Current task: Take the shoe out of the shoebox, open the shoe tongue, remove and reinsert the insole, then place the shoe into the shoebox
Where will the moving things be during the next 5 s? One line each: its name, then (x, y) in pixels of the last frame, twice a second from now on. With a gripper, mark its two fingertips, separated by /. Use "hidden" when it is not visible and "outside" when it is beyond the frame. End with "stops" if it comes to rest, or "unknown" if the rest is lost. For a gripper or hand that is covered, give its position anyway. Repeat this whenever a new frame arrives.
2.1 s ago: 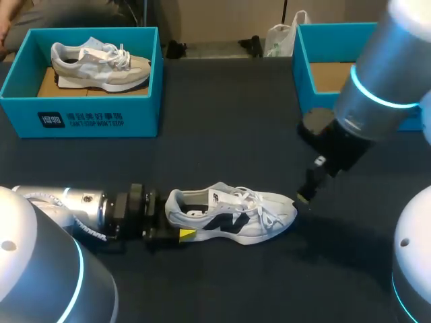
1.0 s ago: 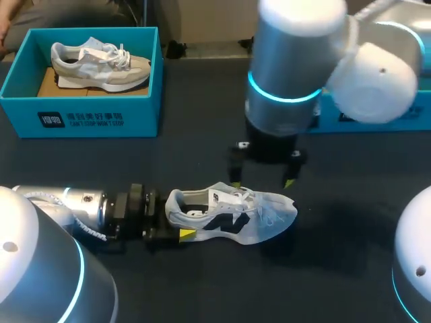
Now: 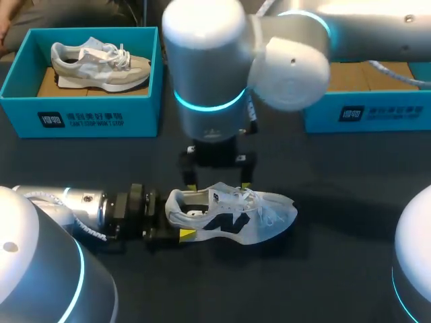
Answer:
robot's right gripper: (198, 190)/(239, 189) (185, 200)/(224, 194) (186, 209)/(223, 198) (200, 211)/(233, 196) (210, 212)/(241, 195) (222, 210)/(254, 195) (237, 201)/(254, 196) (252, 199)/(253, 198) (270, 200)/(271, 200) (278, 202)/(283, 202) (277, 200)/(302, 201)

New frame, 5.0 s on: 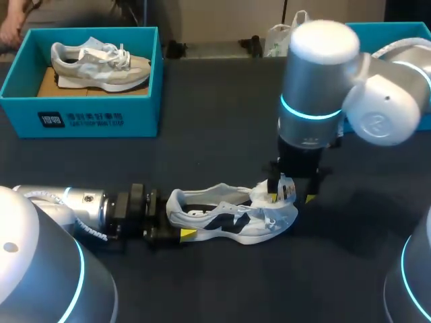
robot's right gripper: (277, 200)/(302, 201) (273, 182)/(304, 179) (248, 170)/(260, 163) (228, 172)/(228, 172) (229, 173)/(229, 173) (220, 181)/(220, 181) (217, 184)/(217, 184) (212, 193)/(212, 193) (212, 197)/(212, 197) (213, 205)/(213, 205) (221, 209)/(221, 209)

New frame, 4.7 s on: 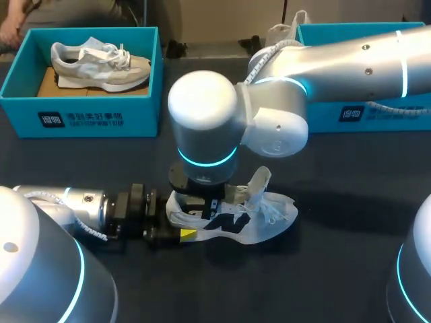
robot's right gripper: (215, 208)/(215, 208) (223, 210)/(224, 205) (224, 217)/(227, 204) (225, 224)/(227, 213) (225, 224)/(226, 221) (225, 224)/(225, 222) (226, 214)/(226, 214) (230, 206)/(230, 206) (229, 203)/(229, 196) (220, 208)/(220, 196) (217, 210)/(217, 208)

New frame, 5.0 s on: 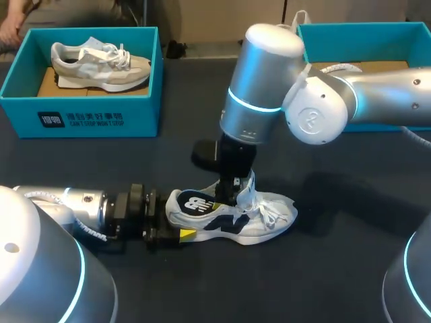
black insole: (228, 211) (227, 209) (227, 208) (222, 207) (220, 206) (220, 205) (220, 205) (220, 206) (213, 203) (201, 194) (191, 180)
robot's right gripper: (217, 210)/(217, 208) (217, 206)/(217, 206) (218, 202)/(218, 202) (211, 201)/(211, 200) (203, 203)/(199, 195) (208, 206)/(205, 197) (204, 210)/(201, 202) (202, 209)/(201, 205) (194, 203)/(193, 202) (184, 197)/(184, 196) (173, 172)/(172, 171)

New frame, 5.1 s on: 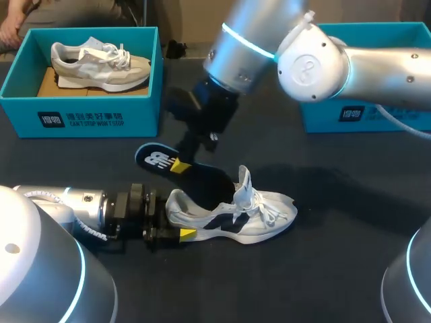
black insole: (189, 176) (184, 156) (189, 141) (201, 131) (220, 121) (242, 114) (260, 121) (272, 131) (276, 142) (278, 148) (278, 147)
robot's right gripper: (175, 172)/(175, 171) (162, 155)/(162, 154) (174, 143)/(174, 142) (177, 121)/(177, 120) (207, 115)/(207, 114) (232, 99)/(232, 98) (249, 100)/(249, 99) (266, 112)/(266, 111) (270, 125)/(269, 124) stops

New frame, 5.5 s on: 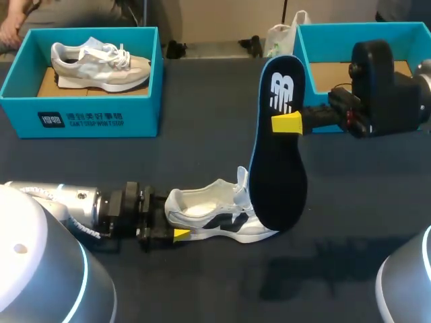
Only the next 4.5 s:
robot's left gripper: (190, 202)/(190, 232) (178, 202)/(178, 232) (170, 205)/(170, 235) (168, 202)/(167, 230) (172, 197)/(171, 227) (174, 189)/(173, 220) (176, 188)/(175, 219) (187, 182)/(184, 214) (203, 165)/(201, 197) (214, 174)/(215, 200)

